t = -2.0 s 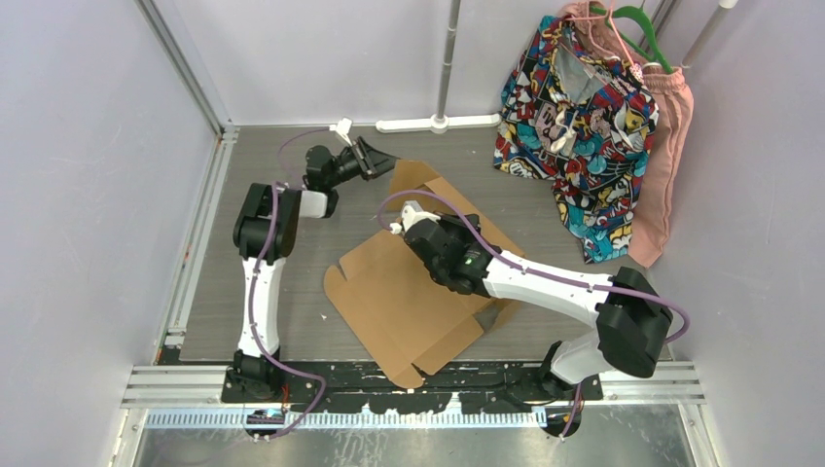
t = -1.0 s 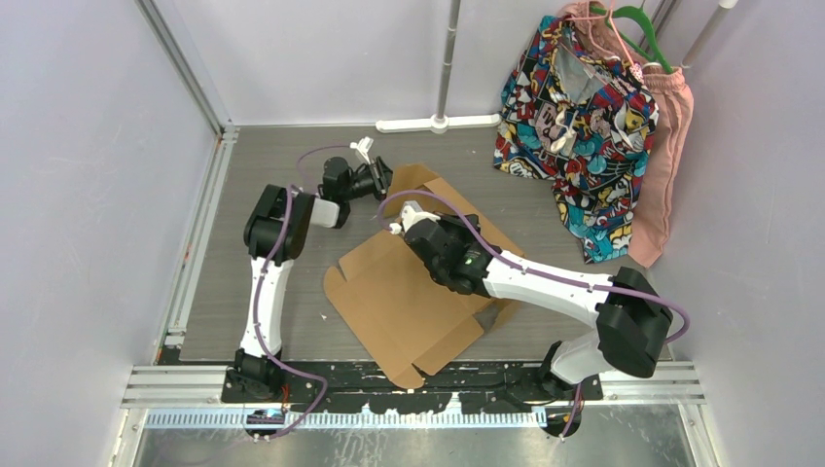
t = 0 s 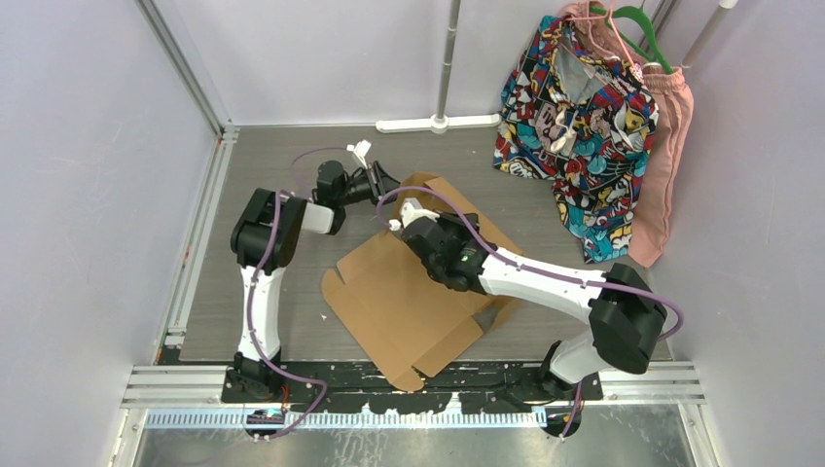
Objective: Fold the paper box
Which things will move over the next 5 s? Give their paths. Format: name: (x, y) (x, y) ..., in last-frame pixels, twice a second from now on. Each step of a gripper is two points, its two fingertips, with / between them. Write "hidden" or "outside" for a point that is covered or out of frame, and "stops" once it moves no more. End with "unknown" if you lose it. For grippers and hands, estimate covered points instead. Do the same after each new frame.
robot's left gripper: (412, 192)/(414, 191) (414, 193)/(416, 192) (413, 202)/(415, 200) (410, 206)/(413, 205) (407, 208)/(409, 208) (403, 218)/(407, 219) (396, 225)/(401, 227) (387, 229)/(396, 232) (377, 224)/(383, 226) (359, 191)/(364, 191) (368, 175)/(371, 173)

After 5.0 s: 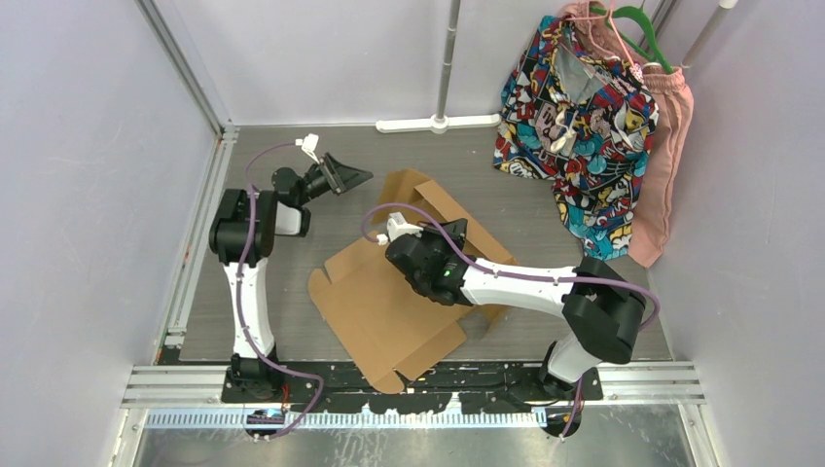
robot's left gripper: (369, 174)/(372, 173) (391, 186)/(393, 184) (395, 193)/(397, 192) (396, 197)/(398, 196) (396, 203)/(398, 203) (397, 209)/(400, 209) (395, 214)/(399, 215) (393, 219)/(397, 221) (392, 224)/(396, 226) (389, 230)/(394, 232) (388, 230)/(393, 232)

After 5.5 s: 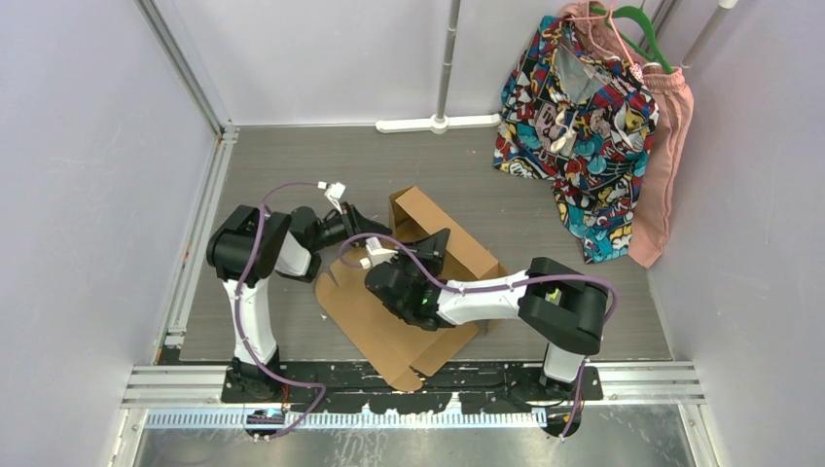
robot's left gripper: (385, 226)/(390, 229) (382, 226)/(389, 230) (382, 223)/(389, 228) (386, 221)/(393, 227) (386, 220)/(395, 226) (388, 219)/(397, 225) (391, 219)/(401, 225) (397, 217)/(401, 220) (397, 217)/(404, 222) (400, 214)/(407, 220) (402, 213)/(409, 218)

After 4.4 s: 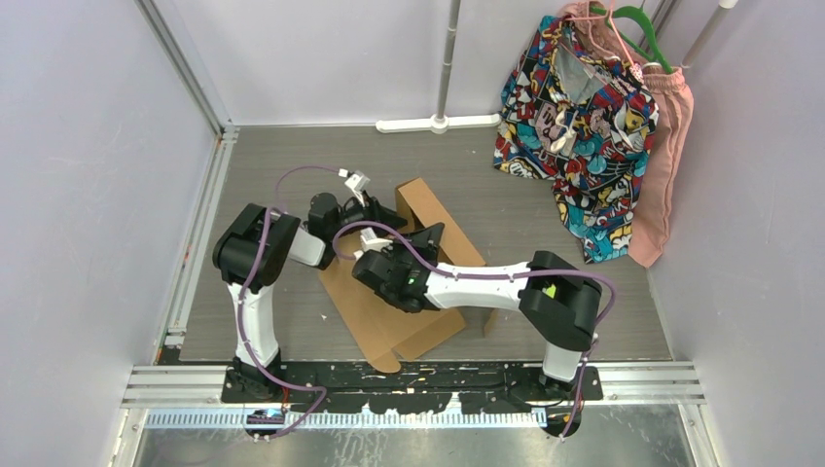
brown cardboard box: (405, 273) (405, 272) (405, 271) (406, 269) (406, 268) (406, 267) (406, 266) (405, 266) (401, 267) (396, 263) (389, 256)
robot's left gripper: (400, 215)/(407, 220) (402, 213)/(409, 219) (403, 213)/(407, 216) (405, 211)/(409, 213) (402, 210)/(407, 212) (395, 214)/(400, 216) (390, 216)/(396, 219) (376, 202)/(387, 205) (382, 199)/(389, 202) (377, 194)/(383, 199) (373, 197)/(381, 201)
robot's right gripper: (440, 225)/(440, 224) (441, 225)/(441, 224) (441, 224)/(441, 224) (441, 224)/(441, 223) (439, 226)/(439, 223) (439, 229)/(441, 218) (440, 217)/(441, 214) (441, 216)/(441, 214) (441, 217)/(442, 216) (430, 212)/(431, 211) (415, 201)/(416, 200)

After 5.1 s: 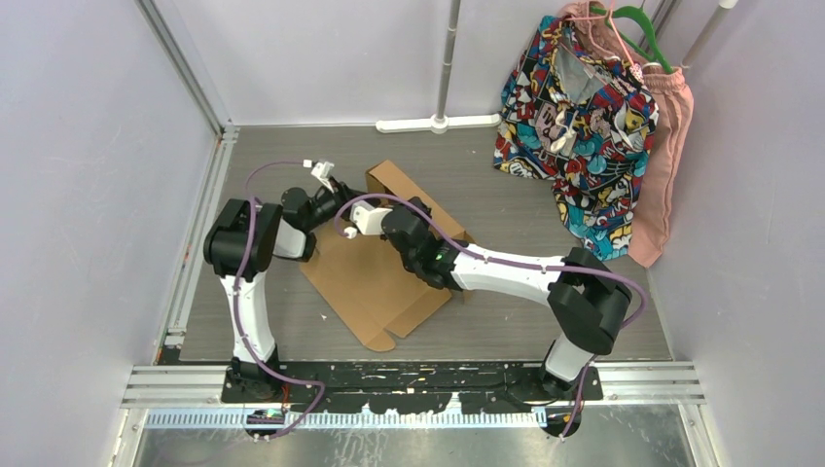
brown cardboard box: (387, 254) (384, 253) (382, 253) (379, 250) (387, 247) (397, 253) (408, 253) stops
robot's left gripper: (371, 195)/(379, 199) (367, 189)/(377, 193) (373, 186)/(379, 188) (365, 185)/(371, 186) (348, 190)/(353, 190) (349, 199)/(354, 200) (357, 216)/(362, 217) (354, 217)/(358, 218) (353, 216)/(358, 216) (348, 212)/(362, 214) (339, 210)/(358, 211)
robot's right gripper: (413, 200)/(413, 199) (407, 199)/(408, 198) (406, 199)/(406, 198) (398, 204)/(401, 196) (387, 190)/(396, 173) (403, 179)/(424, 162) (452, 164)/(473, 161) (438, 186)/(453, 185) (428, 174)/(438, 173) (423, 187)/(432, 186) (423, 187)/(432, 185)

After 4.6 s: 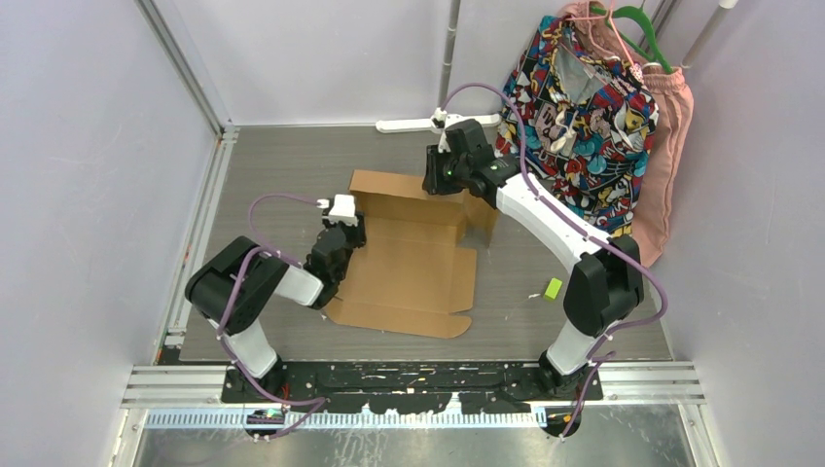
robot's left gripper: (345, 212)/(361, 214) (340, 209)/(360, 210) (345, 200)/(352, 200) (345, 201)/(351, 201) (344, 201)/(350, 201) (344, 201)/(350, 201) (344, 201)/(351, 201) (347, 199)/(353, 200) (354, 196)/(360, 197) stops
robot's right gripper: (424, 187)/(432, 186) (423, 187)/(431, 185) (419, 190)/(427, 188) (455, 182)/(471, 183) (491, 188)/(506, 196) (516, 165)/(528, 173) (502, 176)/(508, 181) (485, 180)/(490, 184) (478, 186)/(482, 188) (478, 204)/(482, 207) (483, 202)/(490, 205)

